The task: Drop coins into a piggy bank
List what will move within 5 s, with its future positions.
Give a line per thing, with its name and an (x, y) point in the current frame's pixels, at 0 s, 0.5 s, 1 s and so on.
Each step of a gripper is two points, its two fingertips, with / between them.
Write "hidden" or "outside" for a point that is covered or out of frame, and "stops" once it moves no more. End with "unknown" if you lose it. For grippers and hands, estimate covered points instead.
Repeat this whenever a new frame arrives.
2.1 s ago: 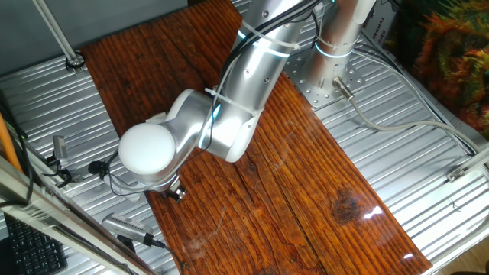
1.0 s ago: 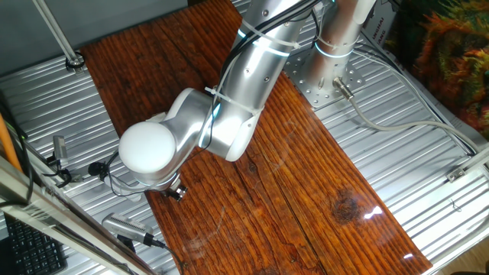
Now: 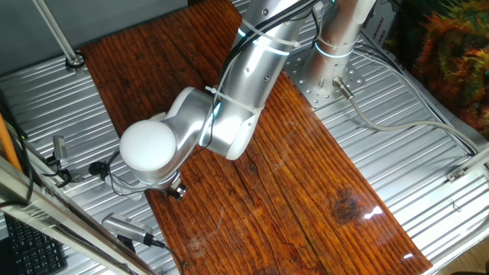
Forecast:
gripper: (172, 191)/(166, 188) (172, 191)/(166, 188) (172, 191)/(167, 188) (170, 190)/(168, 188) (169, 189)/(169, 189) (168, 188)/(168, 188) (167, 187)/(166, 187) (167, 182)/(167, 182) (165, 156)/(165, 156) (169, 136)/(169, 136) (175, 114)/(175, 114)

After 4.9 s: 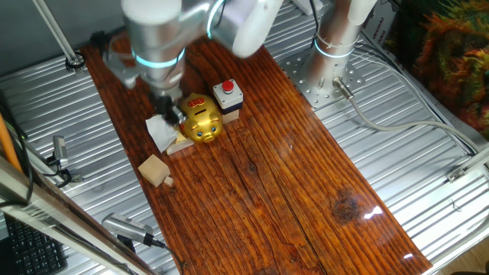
small coin: (173, 125) (183, 113) (188, 110) (192, 111) (196, 111) stops
gripper: (172, 120)/(172, 120) (180, 111)/(180, 110) (185, 111)/(185, 111) (193, 111)/(193, 110) stops

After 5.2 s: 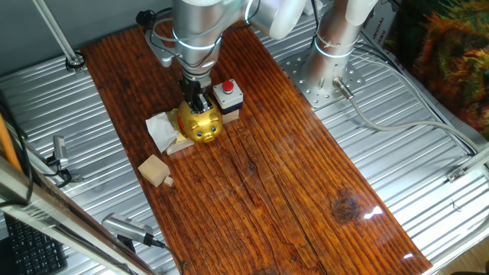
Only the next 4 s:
gripper: (195, 113)/(195, 113) (195, 113)/(194, 113) (194, 114)/(194, 114) (194, 115)/(193, 115) (193, 115)/(193, 115) (193, 115)/(193, 115) (195, 118)/(191, 112) (196, 122)/(190, 112) (180, 132)/(174, 121)

